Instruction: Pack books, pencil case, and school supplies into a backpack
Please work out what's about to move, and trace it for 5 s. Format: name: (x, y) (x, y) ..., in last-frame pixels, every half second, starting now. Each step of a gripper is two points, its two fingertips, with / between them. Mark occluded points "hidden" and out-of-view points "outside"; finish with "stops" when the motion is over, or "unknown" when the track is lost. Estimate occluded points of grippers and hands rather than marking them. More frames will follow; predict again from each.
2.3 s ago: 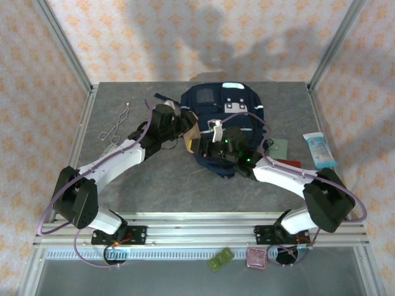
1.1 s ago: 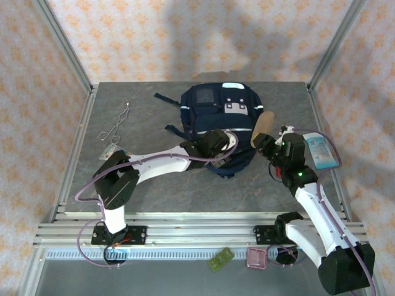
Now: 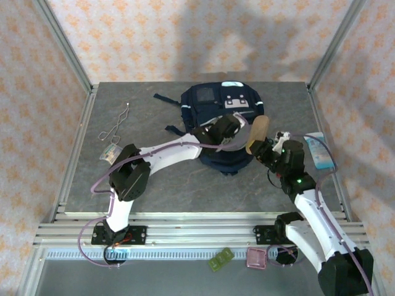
navy blue backpack: (222, 126) (223, 128) (223, 128) (223, 128) (225, 128) (225, 128) (214, 125) (205, 118) stops
tan pencil case: (257, 134) (227, 139) (218, 125) (220, 128) hidden hidden hidden hidden hidden hidden hidden
left gripper: (237, 132)/(234, 134) (230, 122)/(226, 125) (231, 123)/(227, 126) (228, 122)/(225, 125) (203, 103)/(204, 114) (199, 105)/(200, 113) (190, 112)/(189, 116) (183, 117)/(183, 122) (196, 122)/(197, 128) (197, 125)/(196, 130) (198, 124)/(197, 128)
right gripper: (256, 141)/(249, 152) (229, 144)/(226, 154) (222, 128)/(221, 136) (228, 126)/(223, 134) (244, 144)/(239, 152) (247, 146)/(243, 154) (240, 138)/(238, 143) (236, 119)/(233, 124) (228, 120)/(226, 128) (210, 134)/(208, 144) (204, 136)/(202, 144)

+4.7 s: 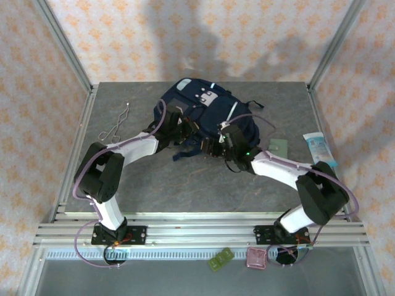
navy blue backpack: (206, 117) (206, 117) (207, 117) (209, 119) (212, 120) (213, 121) (211, 121) (211, 121) (212, 122) stops
left gripper: (197, 126)/(196, 130) (199, 123)/(197, 126) (199, 123)/(197, 127) (195, 119)/(194, 123) (190, 114)/(190, 119) (191, 117)/(191, 124) (195, 131)/(196, 141) (191, 126)/(192, 135) (185, 117)/(186, 124) (181, 111)/(181, 116) (185, 123)/(185, 128)
right gripper: (203, 139)/(201, 150) (204, 133)/(202, 141) (206, 135)/(204, 143) (206, 140)/(206, 150) (206, 144)/(208, 157) (200, 147)/(202, 158) (198, 146)/(200, 158) (199, 146)/(201, 159) (200, 147)/(203, 160) stops

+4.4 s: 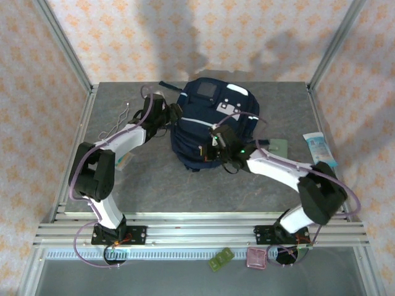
navy blue backpack: (213, 122) (214, 122) (216, 122) (214, 122) (211, 122) (208, 121) (204, 120) stops
left gripper: (180, 109)/(180, 114) (184, 120)/(184, 126) (188, 132)/(188, 137) (187, 134)/(186, 139) (182, 130)/(181, 135) (176, 127)/(176, 131) (172, 123)/(171, 127) stops
right gripper: (201, 147)/(205, 160) (201, 148)/(205, 161) (201, 148)/(204, 161) (215, 144)/(217, 155) (239, 136)/(238, 145) (235, 134)/(233, 142) (215, 141)/(215, 150) (206, 145)/(208, 156) (209, 144)/(211, 155) (219, 138)/(220, 147) (225, 132)/(225, 140)

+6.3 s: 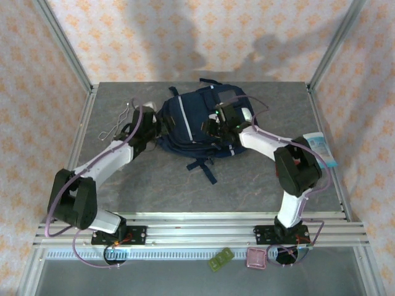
left gripper: (171, 118)/(172, 129) (179, 127)/(180, 138) (187, 136)/(188, 147) (193, 140)/(192, 149) (198, 143)/(196, 149) (200, 144)/(198, 149) (199, 144)/(197, 148) (198, 144)/(196, 148) (196, 145)/(192, 152) (195, 140)/(191, 147) (194, 142)/(191, 147)

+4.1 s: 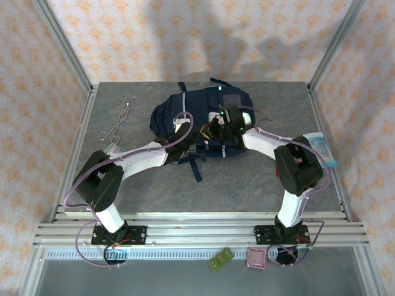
left gripper: (196, 146)/(191, 154) (195, 139)/(191, 146) (193, 143)/(191, 147) (194, 144)/(191, 148) (195, 144)/(192, 149) (186, 143)/(183, 147) (186, 147)/(183, 151) (204, 153)/(201, 157) (213, 156)/(210, 160) (195, 152)/(192, 156) (185, 150)/(181, 154)
right gripper: (202, 129)/(201, 132) (202, 129)/(201, 132) (201, 128)/(200, 131) (201, 128)/(200, 131) (201, 128)/(200, 131) (202, 129)/(201, 132) (208, 128)/(207, 131) (218, 122)/(221, 130) (220, 126)/(221, 134) (217, 131)/(216, 135) (217, 128)/(216, 131)

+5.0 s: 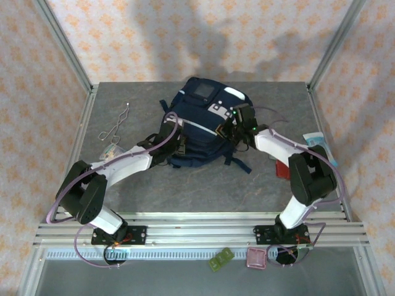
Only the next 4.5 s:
navy blue backpack: (206, 121) (197, 125) (197, 125) (197, 125) (197, 124) (202, 122) (206, 121) stops
left gripper: (185, 150)/(181, 154) (205, 153)/(202, 160) (206, 150)/(203, 158) (204, 154)/(201, 159) (193, 154)/(190, 158) (193, 155)/(190, 158) (204, 157)/(201, 161) (197, 151)/(194, 155) (211, 143)/(203, 156) (216, 144)/(207, 157)
right gripper: (217, 128)/(216, 131) (222, 110)/(228, 121) (223, 129)/(231, 139) (220, 128)/(223, 134) (220, 126)/(219, 129) (227, 119)/(225, 122) (220, 127)/(219, 130) (217, 126)/(216, 129) (214, 119)/(220, 130) (212, 117)/(221, 129)

